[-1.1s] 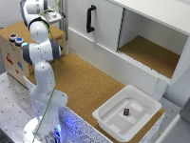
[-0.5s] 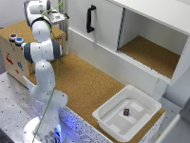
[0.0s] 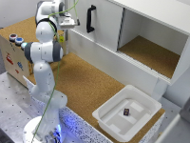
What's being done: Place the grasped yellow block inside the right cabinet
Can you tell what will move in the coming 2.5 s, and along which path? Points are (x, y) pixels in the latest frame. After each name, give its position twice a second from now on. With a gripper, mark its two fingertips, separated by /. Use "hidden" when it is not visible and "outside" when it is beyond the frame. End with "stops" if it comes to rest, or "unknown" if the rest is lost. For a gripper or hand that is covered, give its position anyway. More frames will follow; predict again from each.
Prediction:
yellow block: (61, 39) (73, 49) (87, 55) (105, 62) hidden (128, 57)
gripper: (64, 35)/(60, 35) (76, 45)/(72, 44) (90, 52)/(86, 51) (109, 59)/(105, 58) (122, 58)/(118, 57) (132, 55)/(128, 54)

